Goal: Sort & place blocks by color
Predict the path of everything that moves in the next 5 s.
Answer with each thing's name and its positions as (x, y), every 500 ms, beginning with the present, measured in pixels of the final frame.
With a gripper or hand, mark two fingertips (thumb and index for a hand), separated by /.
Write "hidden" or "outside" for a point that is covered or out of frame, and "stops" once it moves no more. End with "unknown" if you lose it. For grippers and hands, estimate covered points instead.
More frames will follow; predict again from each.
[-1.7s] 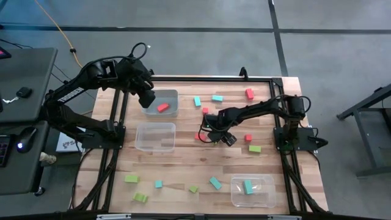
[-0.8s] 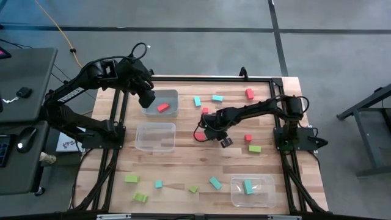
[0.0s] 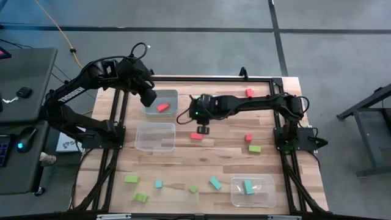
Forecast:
small green block: (195, 98) (188, 96) (181, 94) (181, 94) hidden hidden (180, 88) hidden hidden hidden hidden
robot's left gripper: (151, 88)/(155, 92) (159, 90)/(162, 93) (169, 90)/(172, 92) (175, 91)/(178, 93) (177, 89)/(179, 90) (179, 88)/(179, 89) (176, 90)/(176, 90) (162, 99)/(162, 99) (158, 116)/(158, 116) (154, 132)/(154, 132) (149, 138)/(149, 138)
robot's right gripper: (197, 117)/(197, 113) (190, 100)/(191, 96) (188, 96)/(189, 92) (185, 94)/(186, 90) (183, 93)/(184, 88) (183, 93)/(184, 88) (182, 96)/(185, 86) (188, 91)/(192, 80) (206, 95)/(211, 85) stops

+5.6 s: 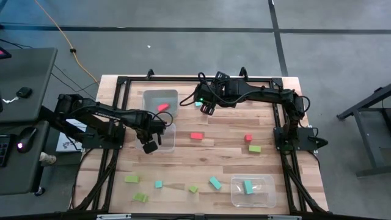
robot's left gripper: (146, 140)/(146, 140) (146, 139)/(147, 141) (149, 133)/(150, 137) (159, 112)/(161, 116) (164, 97)/(166, 100) (164, 86)/(165, 90) (160, 81)/(162, 84) (157, 78)/(159, 81) stops
robot's right gripper: (207, 95)/(212, 86) (207, 95)/(212, 86) (208, 96)/(213, 87) (218, 110)/(223, 101) (213, 112)/(219, 104) (212, 98)/(217, 90) (214, 92)/(216, 84) (214, 98)/(216, 91) stops

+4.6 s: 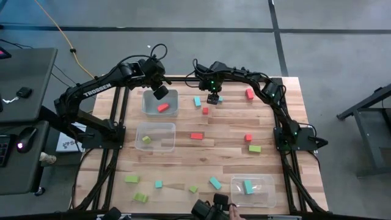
teal block: (218, 98) (218, 98) (218, 98) (218, 98) (218, 98) (218, 98) (218, 98) (218, 99) (217, 98) (220, 99) (224, 111)
human hand: (230, 215)/(232, 205) (230, 215)/(232, 205) (228, 216)/(230, 207) (223, 218)/(225, 210) (228, 216)/(229, 207) (229, 216)/(231, 207) (230, 218)/(232, 213) outside outside outside outside
robot's right gripper: (214, 99)/(216, 92) (214, 99)/(216, 92) (215, 100)/(216, 91) (209, 102)/(210, 94) (213, 100)/(215, 93) (216, 102)/(217, 95) (216, 102)/(217, 98) (217, 102)/(218, 99) (213, 99)/(214, 96) (217, 100)/(219, 97) (221, 112)/(222, 109)

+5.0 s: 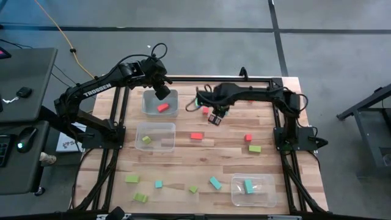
teal block: (224, 111) hidden (249, 143) (247, 161) (245, 178) (244, 190) (243, 192) (241, 191) stops
robot's right gripper: (221, 112)/(222, 109) (238, 124)/(241, 121) (248, 138)/(250, 136) (245, 161)/(248, 160) (242, 179)/(245, 178) (241, 189)/(245, 188) (241, 189)/(245, 188) (241, 189)/(244, 188) (240, 188)/(246, 187) (236, 189)/(242, 188) (235, 185)/(241, 185)

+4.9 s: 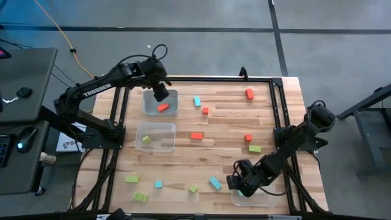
robot's left gripper: (159, 79)/(163, 86) (163, 97)/(166, 103) (151, 117)/(153, 125) (140, 135)/(141, 143) (130, 150)/(131, 159) (132, 160)/(132, 169) (131, 169)/(131, 177) (131, 174)/(131, 183) (130, 175)/(130, 183) (129, 180)/(129, 181) (132, 181)/(132, 181)
robot's right gripper: (234, 187)/(240, 186) (244, 172)/(251, 171) (248, 154)/(254, 149) (245, 142)/(249, 137) (239, 132)/(243, 126) (233, 125)/(237, 120) (233, 125)/(237, 119) (233, 125)/(237, 119) (233, 125)/(236, 119) (233, 125)/(236, 119) (230, 125)/(233, 119)

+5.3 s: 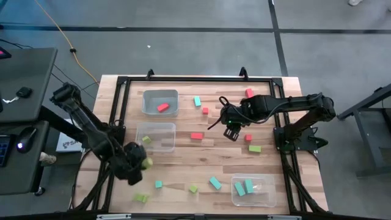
long green block: (146, 163) (157, 141) (162, 133) (162, 133) hidden hidden hidden (162, 134) (163, 131) stops
robot's left gripper: (146, 166)/(146, 166) (160, 137)/(161, 138) (163, 134)/(163, 134) (161, 138)/(161, 138) (160, 139)/(160, 139) (160, 139)/(160, 140) (160, 137)/(160, 142) (163, 131)/(162, 136) (165, 121)/(165, 126) (163, 119)/(163, 124) (161, 113)/(161, 118)
robot's right gripper: (230, 125)/(233, 119) (229, 125)/(233, 119) (223, 123)/(228, 118) (222, 116)/(227, 112) (222, 112)/(227, 108) (220, 112)/(226, 108) (221, 109)/(226, 105) (222, 101)/(228, 98) (228, 94)/(234, 91) (236, 83)/(241, 81) (242, 79)/(248, 76)

